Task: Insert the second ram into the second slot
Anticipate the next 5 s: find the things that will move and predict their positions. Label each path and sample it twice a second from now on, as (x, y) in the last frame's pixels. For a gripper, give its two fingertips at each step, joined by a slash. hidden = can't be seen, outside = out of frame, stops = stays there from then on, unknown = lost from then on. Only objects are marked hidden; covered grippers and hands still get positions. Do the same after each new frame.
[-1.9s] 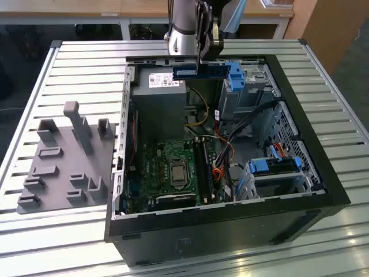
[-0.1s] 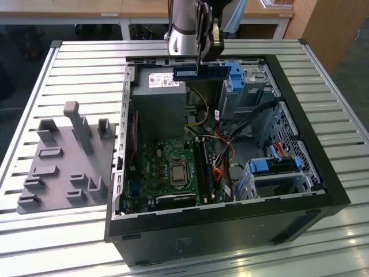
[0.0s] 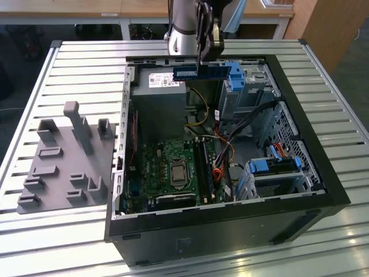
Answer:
blue RAM stick: (202, 73) (202, 74) (202, 74) (202, 75) (202, 75) (203, 78) (204, 83) (205, 87) stops
black two-finger gripper: (202, 74)/(202, 71) (202, 75)/(202, 72) (203, 76)/(203, 73) (203, 76)/(203, 73) (203, 77)/(203, 74) (203, 79)/(203, 76) (204, 84)/(204, 81) (205, 88)/(205, 85) stops

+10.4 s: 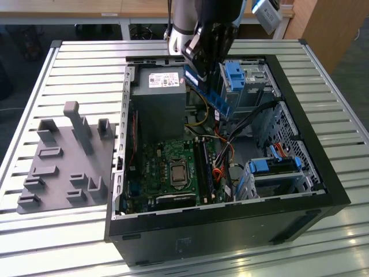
blue RAM stick: (206, 90) (205, 90) (205, 91) (205, 91) (205, 92) (205, 92) (205, 93) (205, 93) (205, 94) (205, 97) (205, 98)
black two-finger gripper: (204, 88)/(206, 86) (204, 88)/(206, 86) (204, 88)/(206, 87) (204, 88)/(206, 87) (203, 88)/(206, 87) (203, 88)/(206, 87) (203, 88)/(206, 87) (203, 89)/(206, 88) (203, 90)/(206, 89) (203, 93)/(207, 92) (204, 94)/(207, 93)

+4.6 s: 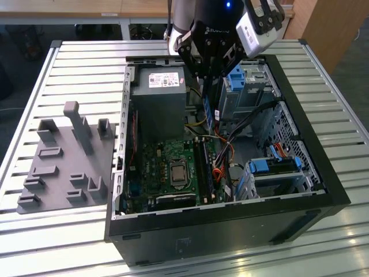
blue RAM stick: (205, 98) (205, 98) (205, 100) (205, 101) (205, 103) (205, 105) (205, 107) (205, 109) (205, 112) (205, 116) (205, 119)
black two-finger gripper: (204, 93)/(207, 93) (204, 94)/(207, 94) (204, 96)/(207, 95) (204, 97)/(207, 97) (204, 99)/(207, 99) (204, 101)/(207, 101) (204, 103)/(208, 103) (204, 105)/(208, 105) (204, 108)/(207, 108) (204, 112)/(207, 112) (204, 115)/(207, 115)

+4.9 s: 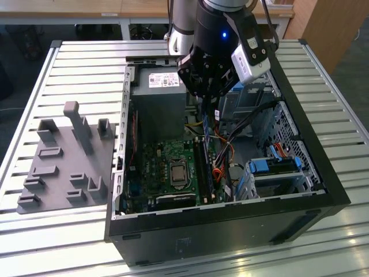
blue RAM stick: (205, 118) (205, 120) (205, 122) (205, 123) (205, 124) (204, 125) (204, 125) (204, 126) (204, 128) stops
black two-finger gripper: (204, 114)/(207, 114) (204, 116)/(207, 116) (203, 118)/(207, 118) (203, 119)/(206, 119) (203, 120)/(206, 120) (203, 121)/(206, 121) (203, 121)/(206, 121) (202, 122)/(206, 122) (202, 123)/(206, 123) stops

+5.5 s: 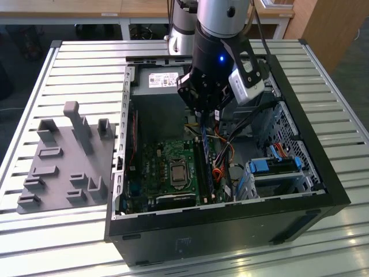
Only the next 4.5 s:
blue RAM stick: (204, 132) (204, 133) (204, 134) (204, 135) (203, 136) (203, 137) (203, 138) stops
black two-finger gripper: (202, 128)/(205, 128) (202, 129)/(205, 129) (202, 130)/(205, 130) (202, 131)/(205, 131) (202, 132)/(205, 132) (201, 133)/(204, 133) (201, 134)/(204, 134) stops

